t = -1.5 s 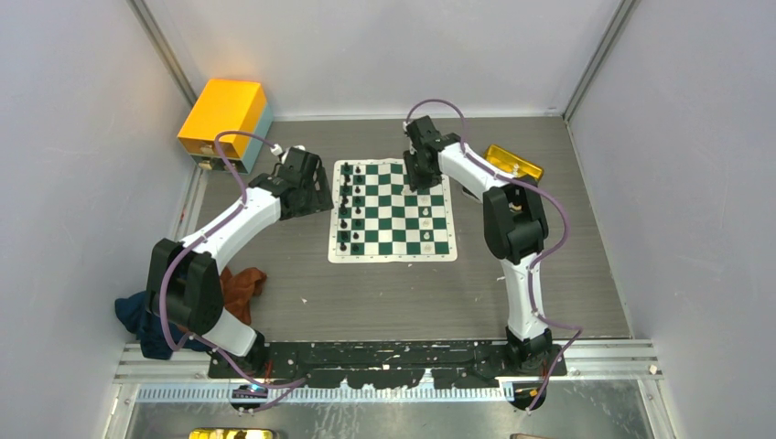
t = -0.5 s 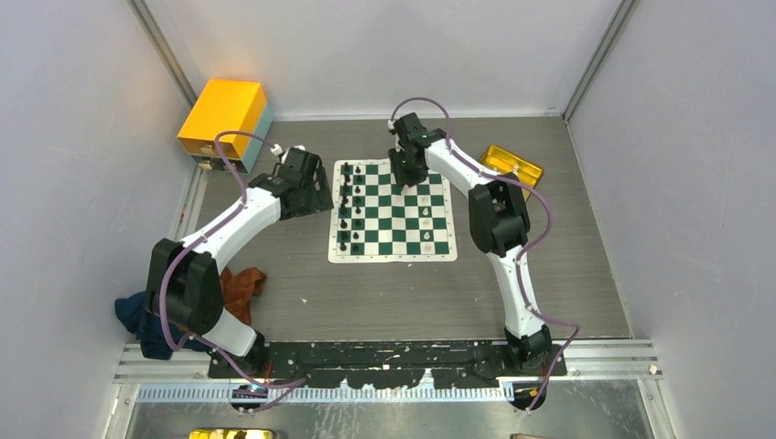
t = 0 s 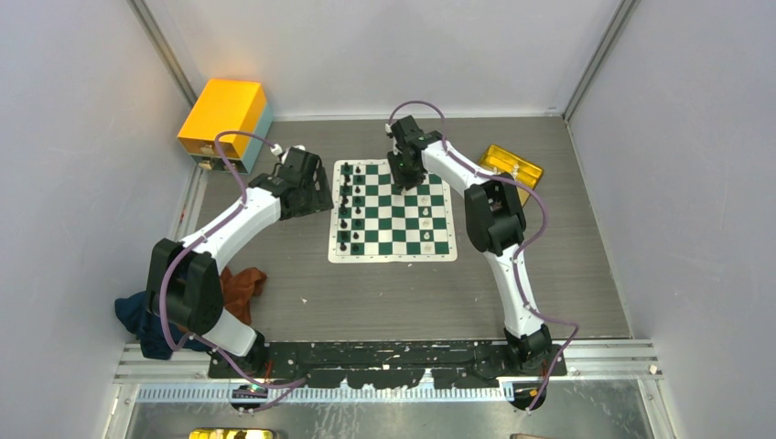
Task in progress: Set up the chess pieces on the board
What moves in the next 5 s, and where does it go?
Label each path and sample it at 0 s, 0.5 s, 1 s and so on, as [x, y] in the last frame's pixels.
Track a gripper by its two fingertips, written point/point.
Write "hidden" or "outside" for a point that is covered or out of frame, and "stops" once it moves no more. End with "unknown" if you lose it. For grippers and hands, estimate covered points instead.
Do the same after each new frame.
white pawn: [403, 189] [403, 189] [403, 189] [419, 188] stops
robot's left gripper: [295, 213]/[325, 205] [295, 212]/[326, 205] [295, 214]/[326, 206] [295, 216]/[325, 209] [295, 216]/[325, 209] [295, 216]/[326, 209] [302, 196]/[332, 188] [310, 179]/[344, 171] stops
robot's right gripper: [398, 191]/[405, 189] [400, 191]/[402, 190] [403, 190]/[405, 190] [418, 187]/[420, 187] [423, 186]/[425, 185] [420, 186]/[427, 185] [435, 158]/[444, 157] [476, 157]/[486, 160] [488, 168]/[496, 171] [490, 163]/[498, 166] [498, 164]/[504, 167]

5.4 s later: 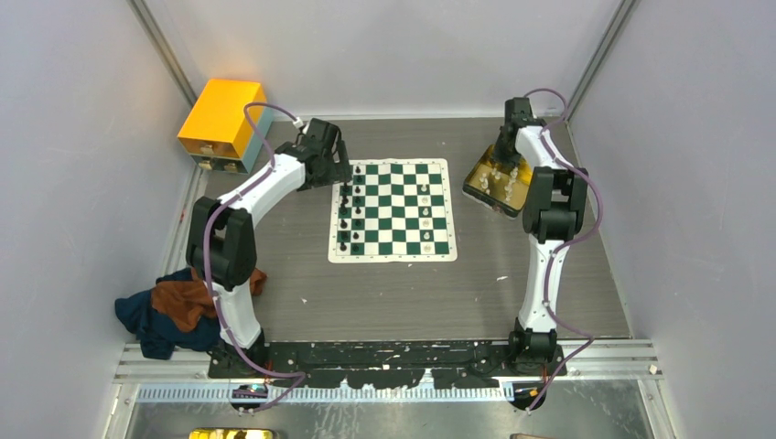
white pawn: [495, 171] [495, 171] [495, 171] [495, 171] [493, 167] [463, 155] [446, 151] [431, 159] [426, 166] [423, 171] [423, 174]
robot's right gripper: [495, 166]/[501, 169] [494, 166]/[500, 169] [494, 168]/[499, 170] [495, 167]/[497, 168] [494, 165]/[495, 166] [465, 152]/[467, 153] [451, 142]/[453, 142] [431, 156]/[433, 156] [423, 162]/[425, 162] [422, 168]/[424, 168] [422, 173]/[424, 173]

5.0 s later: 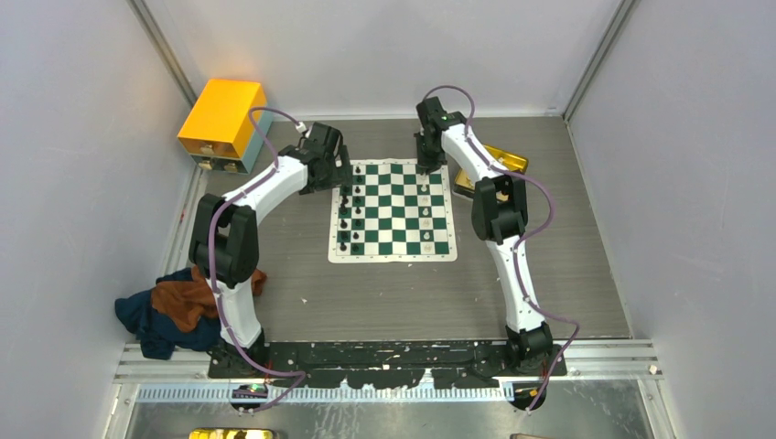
white pawn: hidden hidden hidden hidden [484, 172] [484, 172] hidden hidden [500, 176] stops
white chess piece: hidden hidden hidden [470, 177] [470, 177] [470, 177] [480, 181] [485, 181] stops
yellow metal tray: [491, 175] [491, 175] [491, 175] [491, 175] [491, 175] [491, 175] [500, 179] stops
robot's right gripper: [422, 173]/[424, 173] [419, 176]/[421, 176] [417, 178]/[425, 178] [421, 161]/[429, 161] [441, 154]/[446, 154] [449, 161]/[454, 161] [459, 166]/[464, 167] [463, 168]/[469, 169] [471, 138]/[480, 139] [488, 158]/[499, 161] [490, 160]/[503, 164]

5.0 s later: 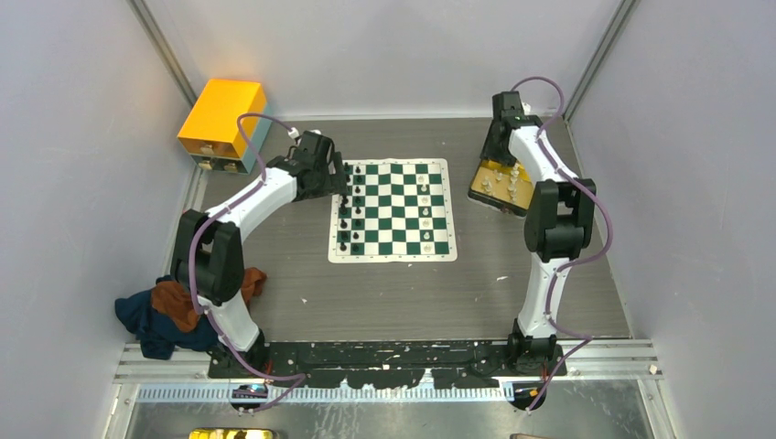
white pawn: [500, 176] [500, 176] [500, 176] [500, 176] [500, 176] [500, 176] [500, 176] [500, 176] [496, 161] [465, 140] [437, 146]
robot's right gripper: [490, 162]/[503, 165] [492, 168]/[505, 172] [494, 172]/[505, 176] [498, 176]/[508, 180] [498, 176]/[506, 179] [498, 173]/[504, 175] [499, 173]/[504, 175] [500, 174]/[502, 175] [499, 165]/[501, 165] [466, 132]/[467, 133] [436, 146]/[438, 147]

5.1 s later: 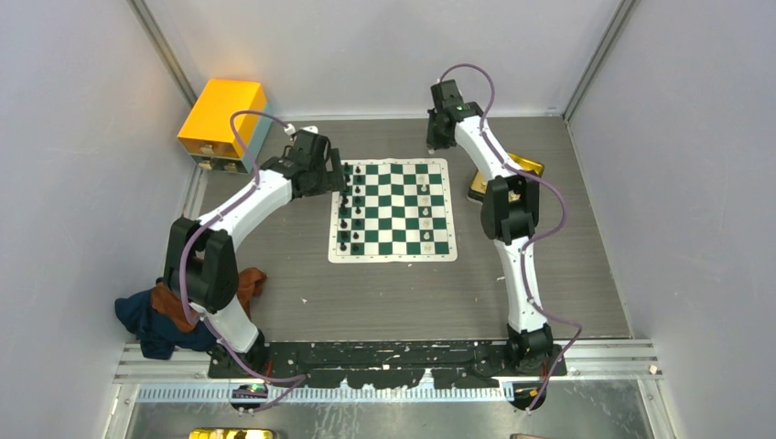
white pawn: [430, 150] [419, 155] [421, 162] stops
robot's right gripper: [430, 148]/[432, 148] [418, 153]/[420, 153] [419, 159]/[421, 159] [419, 165]/[421, 165] [421, 165]/[422, 165] [418, 164]/[424, 165] [424, 160]/[431, 160] [483, 134]/[491, 136] [486, 165]/[493, 167] [485, 173]/[492, 175] [485, 179]/[491, 180]

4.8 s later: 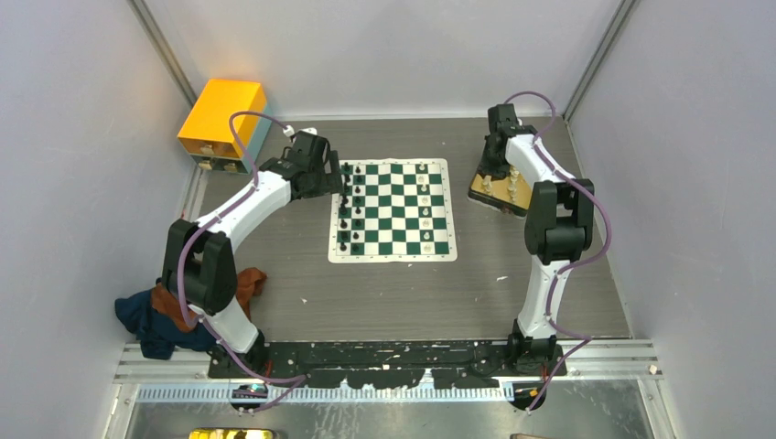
white chess piece: [486, 181] [486, 180] [486, 179] [486, 178] [486, 178] [486, 178] [487, 177] [488, 171] [476, 165] [456, 162] [440, 159]
robot's right gripper: [486, 177]/[492, 179] [484, 182]/[490, 183] [484, 179]/[490, 181] [485, 174]/[490, 175] [485, 176]/[490, 177] [485, 178]/[488, 178] [487, 177]/[490, 177] [488, 171]/[491, 172] [490, 144]/[493, 145] [456, 135]/[460, 135] [438, 153]/[441, 154]

